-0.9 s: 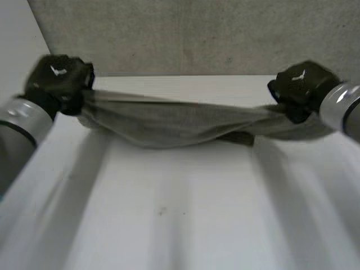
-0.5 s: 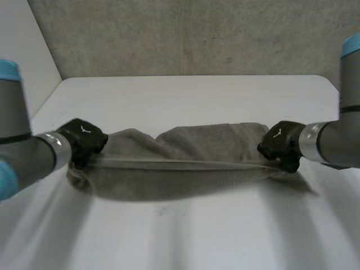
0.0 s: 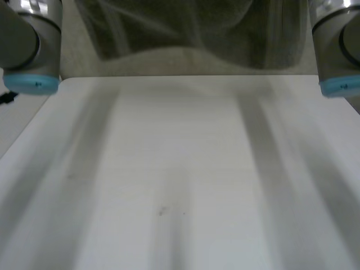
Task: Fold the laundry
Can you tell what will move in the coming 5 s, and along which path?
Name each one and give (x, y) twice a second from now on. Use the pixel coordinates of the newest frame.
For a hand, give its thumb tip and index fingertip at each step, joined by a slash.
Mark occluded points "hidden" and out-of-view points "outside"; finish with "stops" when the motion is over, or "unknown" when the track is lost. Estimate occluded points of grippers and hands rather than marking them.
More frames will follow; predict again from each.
gray towel: (196, 22) (184, 129) (187, 130) (186, 128) (177, 148) (175, 164) (175, 162) (185, 161) (205, 163) (224, 165) (192, 165)
left robot hand: outside (107, 145)/(114, 133) (89, 135)/(94, 124) (80, 129)/(85, 119) (67, 172)/(77, 161) (73, 170)/(83, 159) (83, 148)/(97, 124) (82, 148)/(99, 109) (79, 148)/(95, 102) (76, 148)/(91, 96) (75, 147)/(89, 93)
right robot hand: outside (254, 160)/(245, 152) (264, 168)/(257, 145) (260, 162)/(257, 146) (289, 168)/(282, 159) (290, 150)/(280, 142) (266, 128)/(256, 112) (279, 126)/(269, 106) (310, 128)/(302, 112) (340, 130)/(335, 118) (160, 179)/(152, 170)

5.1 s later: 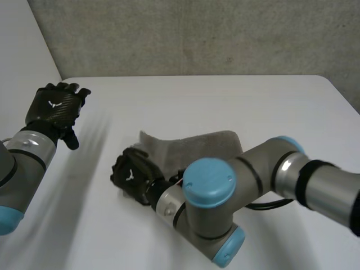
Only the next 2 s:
gray towel: (186, 165) (186, 169) (189, 167) (181, 171) (174, 174)
left robot hand: (74, 147)/(89, 92) (142, 162)/(159, 107) (134, 179)/(153, 126) (150, 172)/(164, 119) (163, 166)/(172, 113)
right robot hand: (124, 189)/(115, 181) (218, 176)/(200, 128) (244, 154)/(233, 132) (224, 155)/(211, 119) (209, 156)/(194, 110)

